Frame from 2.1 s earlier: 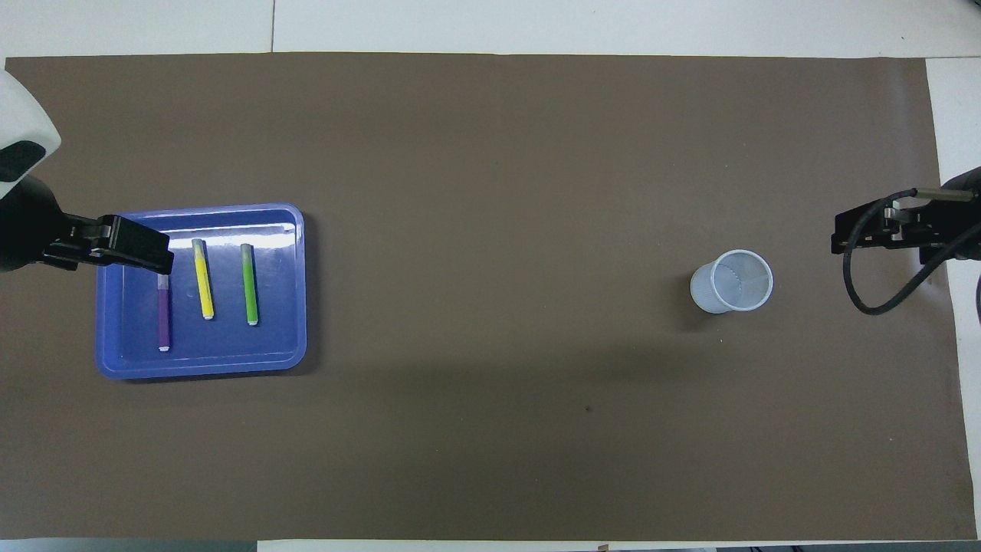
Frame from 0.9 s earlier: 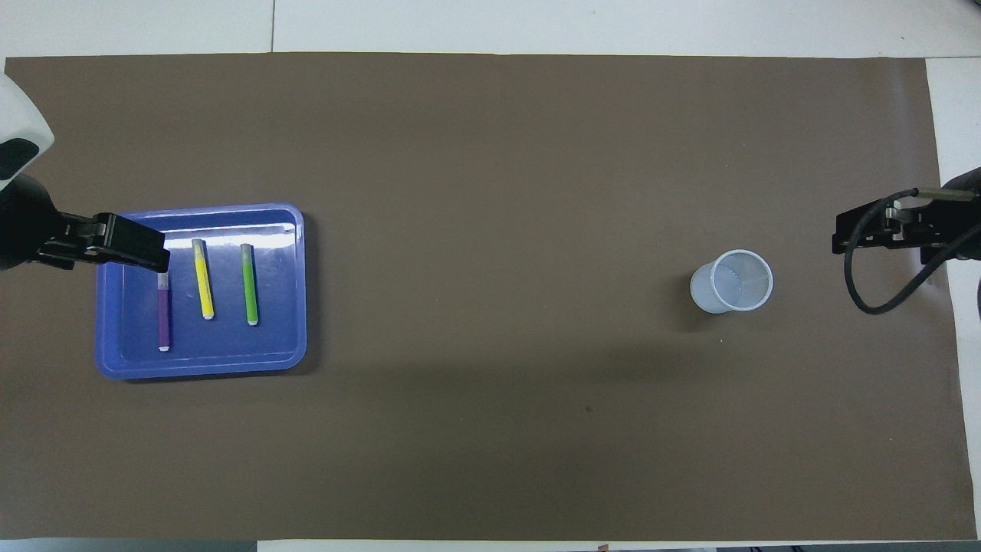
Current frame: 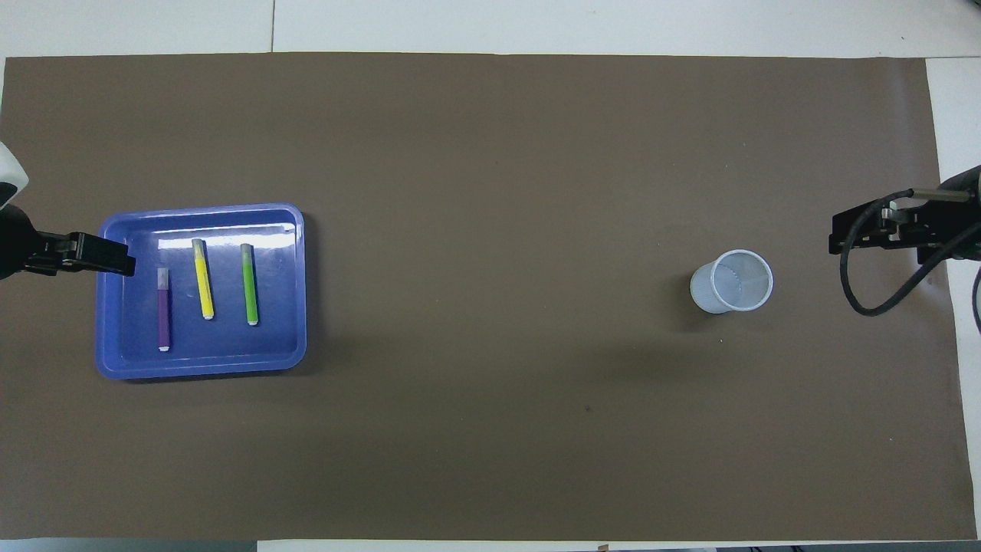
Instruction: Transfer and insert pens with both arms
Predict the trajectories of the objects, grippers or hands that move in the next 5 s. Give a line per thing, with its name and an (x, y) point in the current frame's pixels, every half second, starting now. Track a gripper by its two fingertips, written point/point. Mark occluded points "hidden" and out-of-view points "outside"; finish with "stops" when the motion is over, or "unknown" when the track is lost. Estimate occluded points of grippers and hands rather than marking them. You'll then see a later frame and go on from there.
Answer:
purple pen: (164, 310) (164, 310) (164, 310) (164, 310) (164, 310) (164, 310) (159, 309) (150, 306) (181, 295) (238, 282) (341, 257)
robot's left gripper: (130, 267)/(57, 267) (141, 277)/(82, 274) (180, 278)/(128, 273) (184, 280)/(135, 273) (185, 288)/(141, 282) (181, 288)/(147, 287) (167, 281)/(157, 281) (160, 279)/(151, 279) (152, 267)/(143, 267) (218, 245)/(207, 250) (340, 241)/(333, 252)

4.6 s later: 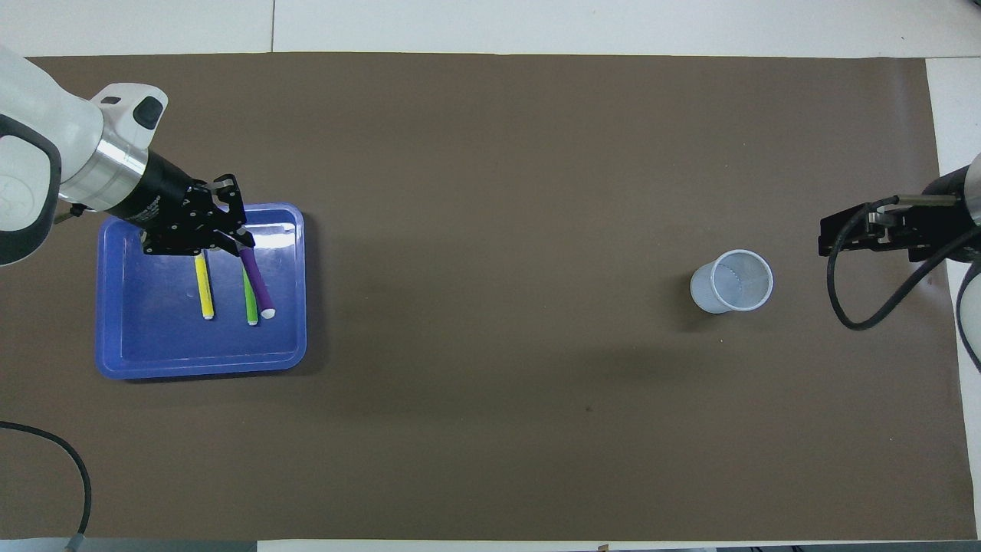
purple pen: (254, 278) (377, 248) (483, 255) (529, 254) (550, 250) stops
robot's left gripper: (252, 242)/(242, 249) (366, 232)/(360, 244) (466, 249)/(463, 263) (507, 260)/(508, 274) (523, 256)/(526, 270) (531, 257)/(534, 270) (534, 258)/(536, 271) (533, 254)/(536, 268) (533, 256)/(536, 269) (525, 238)/(534, 271) (510, 215)/(529, 291)
robot's right gripper: (909, 253)/(826, 247) (911, 253)/(827, 248) (865, 256)/(790, 248) (793, 254)/(730, 241) (702, 255)/(643, 229) (662, 264)/(601, 245) (630, 247)/(571, 235) (620, 250)/(563, 240) (589, 249)/(577, 247) stops

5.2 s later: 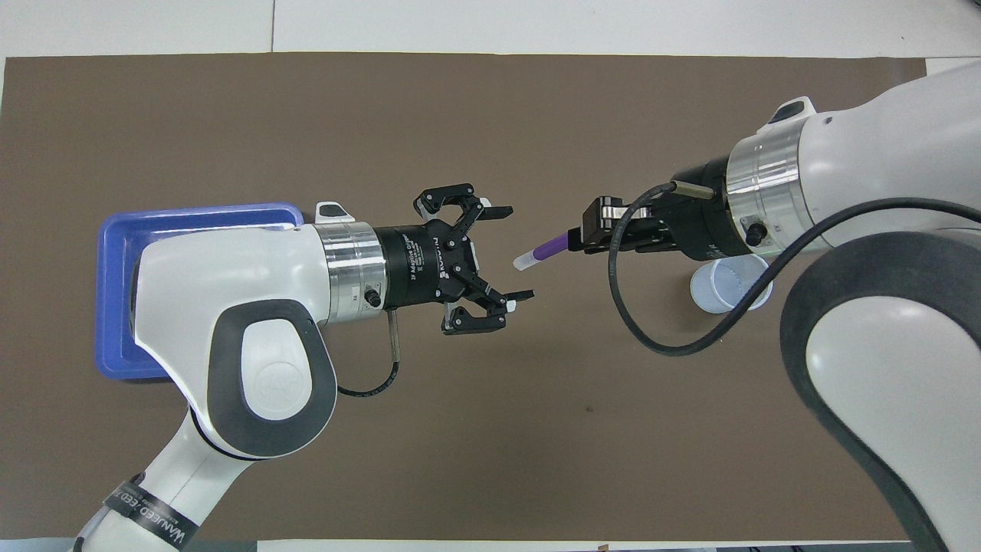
purple pen: (555, 245) (611, 237) (668, 229) (708, 225) (728, 230) (739, 240) (749, 273) (742, 281) (736, 275) stops
robot's left gripper: (505, 213)/(525, 289) (437, 219)/(441, 293) (364, 243)/(341, 311) (261, 259)/(211, 303) (224, 250)/(165, 265) (219, 255)/(163, 254) (228, 272)/(179, 271) (229, 282)/(182, 281) (226, 283)/(190, 282) (214, 281)/(204, 281) (206, 279)/(197, 279)
robot's right gripper: (589, 244)/(578, 242) (617, 237)/(605, 236) (679, 227)/(666, 227) (731, 225)/(718, 226) (753, 226)/(740, 228) (772, 235)/(759, 238) (780, 266)/(769, 270) (765, 273)/(754, 277) (766, 274)/(750, 280) (802, 242)/(743, 263) (850, 213)/(782, 233)

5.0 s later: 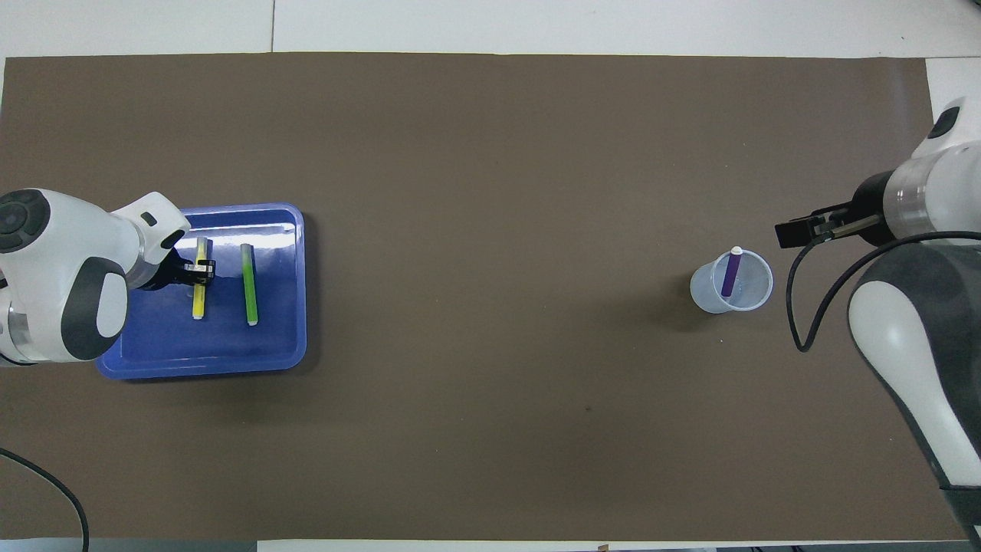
yellow pen: (199, 278) (184, 269) (176, 265) (292, 249) (409, 244) (511, 258) (553, 263) (581, 269) stops
robot's left gripper: (207, 280)/(197, 280) (185, 269)/(174, 270) (208, 264)/(198, 268) (304, 245)/(297, 256) (419, 240)/(416, 254) (516, 249)/(516, 264) (562, 262)/(564, 276) (579, 265)/(582, 280) (577, 260)/(580, 275) stops
robot's right gripper: (848, 214)/(781, 234) (897, 211)/(821, 228) (926, 223)/(845, 232) (918, 221)/(837, 231) (895, 205)/(812, 220) (842, 211)/(765, 214) (742, 221)/(673, 216) (674, 238)/(606, 235) (650, 249)/(588, 247) (620, 249)/(584, 249) (604, 244)/(591, 244)

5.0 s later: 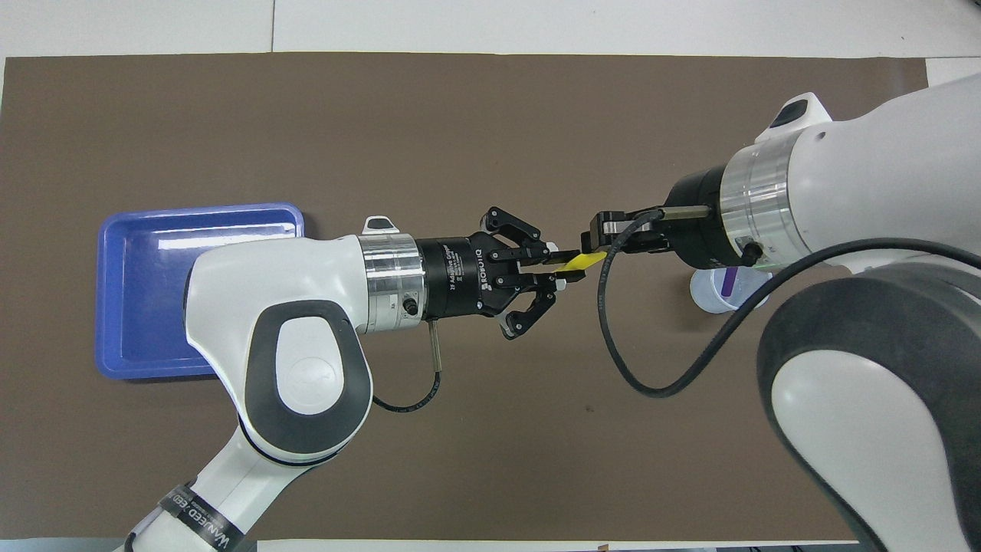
yellow pen: (579, 265) (625, 251) (720, 270) (768, 278) (759, 280) (747, 278) stops
robot's left gripper: (577, 257)/(581, 272) (559, 223)/(578, 288) (535, 221)/(553, 299) (428, 258)/(413, 327) (300, 251)/(260, 303) (239, 261)/(181, 280) (256, 266)/(201, 267) (266, 270)/(213, 268) (269, 272)/(224, 270) (255, 272)/(245, 272) (247, 273)/(237, 272)
robot's right gripper: (604, 244)/(591, 244) (644, 230)/(631, 230) (758, 245)/(746, 248) (796, 263)/(784, 267) (781, 266)/(770, 270) (771, 264)/(759, 268) (810, 233)/(755, 250) (874, 213)/(802, 226) (932, 230)/(847, 233) (915, 233)/(831, 233) (910, 233)/(827, 233)

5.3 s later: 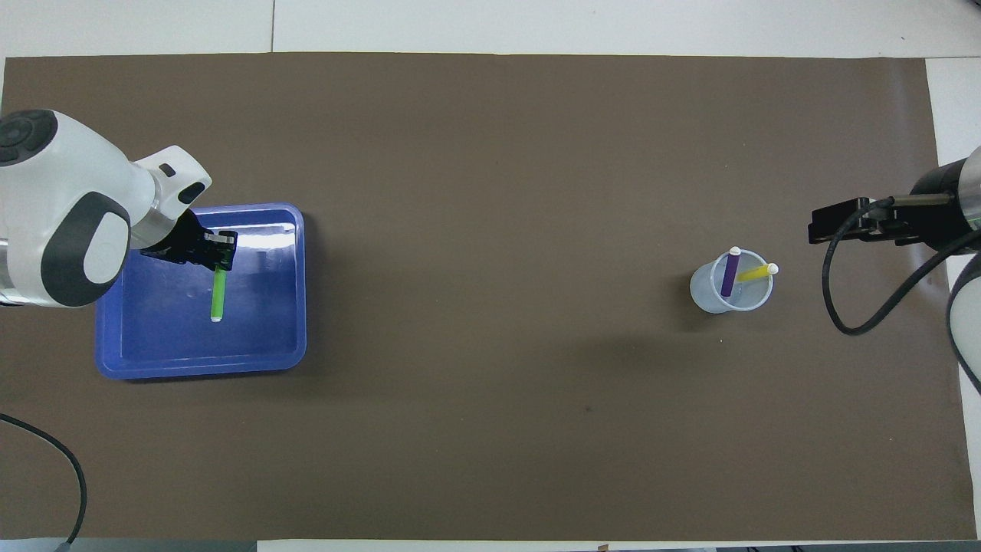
green pen: (219, 278) (260, 270) (343, 255) (456, 242) (526, 253) (548, 256) (550, 253) (562, 251) (591, 251) (687, 268) (754, 281)
robot's left gripper: (229, 264)/(219, 265) (265, 252)/(256, 258) (362, 241)/(358, 253) (499, 247)/(497, 261) (538, 255)/(538, 269) (547, 250)/(548, 263) (547, 250)/(549, 263) (545, 240)/(549, 268) (525, 207)/(535, 282) (477, 174)/(492, 247) (457, 184)/(462, 257)
robot's right gripper: (896, 236)/(816, 235) (898, 236)/(817, 235) (896, 237)/(815, 236) (804, 238)/(732, 239) (657, 244)/(585, 240) (626, 245)/(559, 241) (592, 237)/(570, 236) (586, 236)/(572, 236) (654, 244)/(641, 247) (765, 257)/(753, 262) (756, 278)/(745, 283)

